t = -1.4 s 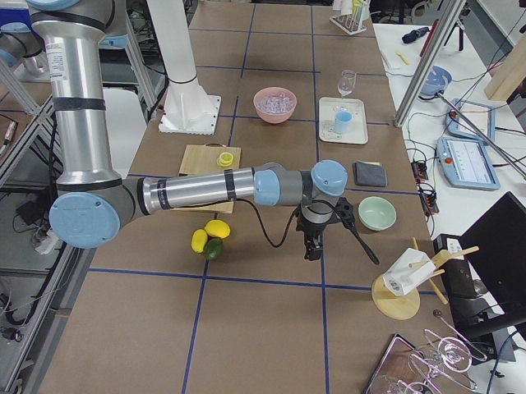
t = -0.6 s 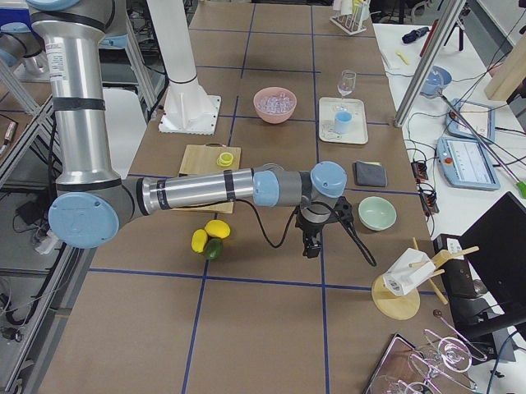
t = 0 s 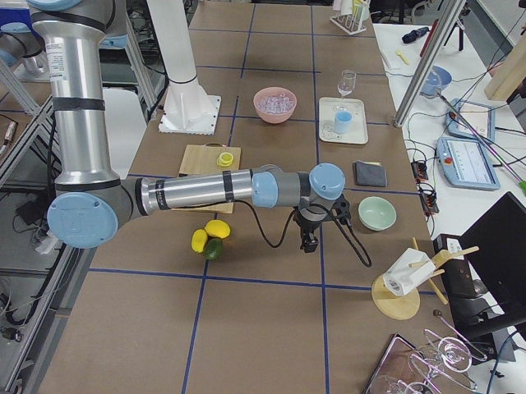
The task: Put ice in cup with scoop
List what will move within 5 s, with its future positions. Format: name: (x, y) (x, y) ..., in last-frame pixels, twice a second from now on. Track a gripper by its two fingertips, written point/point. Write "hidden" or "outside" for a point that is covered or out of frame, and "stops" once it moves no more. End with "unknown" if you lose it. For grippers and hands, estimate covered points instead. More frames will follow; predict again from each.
metal ice scoop: hidden hidden hidden (286, 192) (286, 192) (286, 192) (286, 192) (286, 192) (286, 192) (286, 187) (288, 174)
robot's left gripper: outside (306, 10)/(297, 15) (303, 38)/(289, 40) (294, 67)/(278, 66) (285, 84)/(269, 81) stops
robot's right gripper: (296, 221)/(303, 247) (295, 216)/(303, 241) (293, 210)/(302, 234) (292, 201)/(299, 226) (277, 192)/(283, 214) (267, 180)/(267, 201) (264, 174)/(261, 192) (260, 177)/(256, 195) (260, 180)/(257, 197) (261, 186)/(259, 198) (263, 190)/(262, 194)

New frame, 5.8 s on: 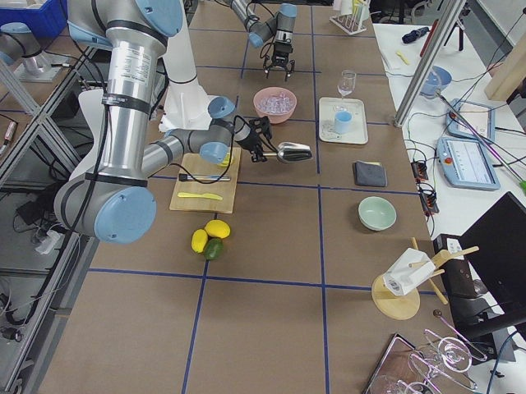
metal ice scoop: (289, 153) (289, 132) (288, 111) (287, 100) (283, 99) (277, 98) (274, 96) stops
robot's right gripper: (265, 157)/(266, 161) (267, 135)/(269, 138) (269, 114)/(272, 117) (269, 106)/(271, 109) (263, 106)/(266, 109) (260, 100)/(263, 102) (260, 97)/(264, 98) (260, 92)/(264, 93) (263, 93)/(267, 94) stops

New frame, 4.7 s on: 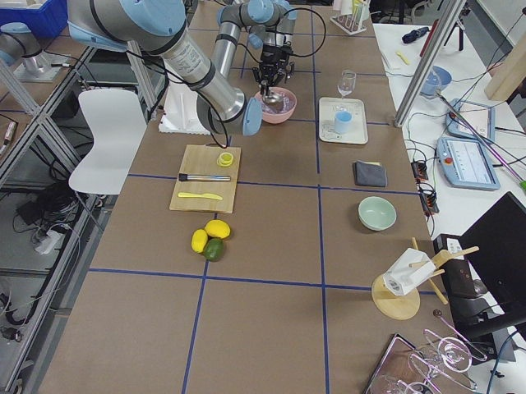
metal ice scoop: (270, 97) (272, 99) (274, 101) (275, 102) (276, 106) (276, 107) (276, 108) (276, 107) (275, 105) (290, 104) (312, 104)
scoopful of ice cubes: (275, 104) (276, 104) (277, 104) (278, 104) (281, 104) (281, 104) (282, 104) (281, 103) (281, 101) (295, 101) (317, 101)
robot's right gripper: (262, 95)/(266, 96) (263, 99)/(268, 100) (265, 105)/(269, 106) (264, 112)/(268, 113) (263, 121)/(268, 123) (262, 127)/(266, 128) (262, 128)/(266, 129) (261, 125)/(265, 127) (259, 122)/(263, 124) (264, 120)/(268, 122) (284, 116)/(287, 119)

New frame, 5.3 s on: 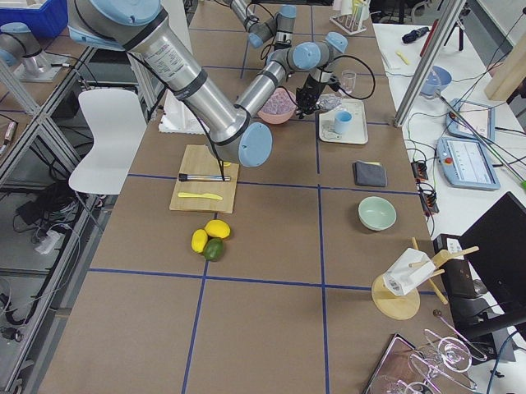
metal ice scoop: (325, 103) (329, 107) (334, 111) (335, 113) (334, 113) (332, 114) (332, 113) (332, 113) (332, 112) (332, 112) (330, 116)
scoopful of ice cubes: (330, 101) (335, 105) (339, 109) (341, 111) (340, 113) (339, 114) (340, 115) stops
robot's right gripper: (297, 115)/(300, 119) (308, 116)/(310, 119) (310, 119)/(312, 123) (312, 120)/(314, 123) (310, 121)/(313, 124) (309, 121)/(312, 124) (310, 119)/(313, 121) stops

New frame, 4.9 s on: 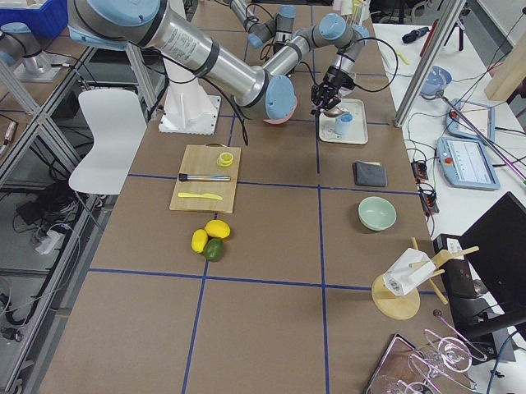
metal ice scoop: (332, 112) (326, 127) (320, 143) (312, 157) (302, 169) (292, 181) (287, 187) (285, 190) stops
robot's left gripper: (286, 83)/(269, 81) (291, 81)/(274, 80) (305, 69)/(288, 70) (315, 56)/(299, 59) (321, 44)/(307, 48) (322, 30)/(311, 36) (319, 29)/(308, 35) (319, 29)/(308, 35) (318, 29)/(307, 35) (311, 25)/(301, 32) outside/(299, 7)
robot's right gripper: (312, 115)/(315, 118) (305, 128)/(307, 131) (291, 149)/(292, 153) (278, 168)/(279, 172) (269, 182)/(269, 186) (259, 189)/(260, 193) (255, 191)/(255, 195) (253, 193)/(253, 196) (254, 187)/(254, 197) (262, 172)/(262, 190) (284, 182)/(282, 202)

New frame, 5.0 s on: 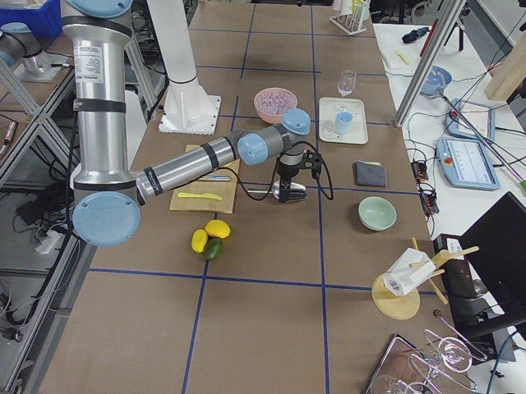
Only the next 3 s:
robot's right gripper: (284, 182)/(282, 202) (293, 216)/(293, 239) (296, 232)/(297, 258) (298, 233)/(299, 259) (299, 234)/(299, 260) (297, 230)/(298, 256) (296, 224)/(299, 248)

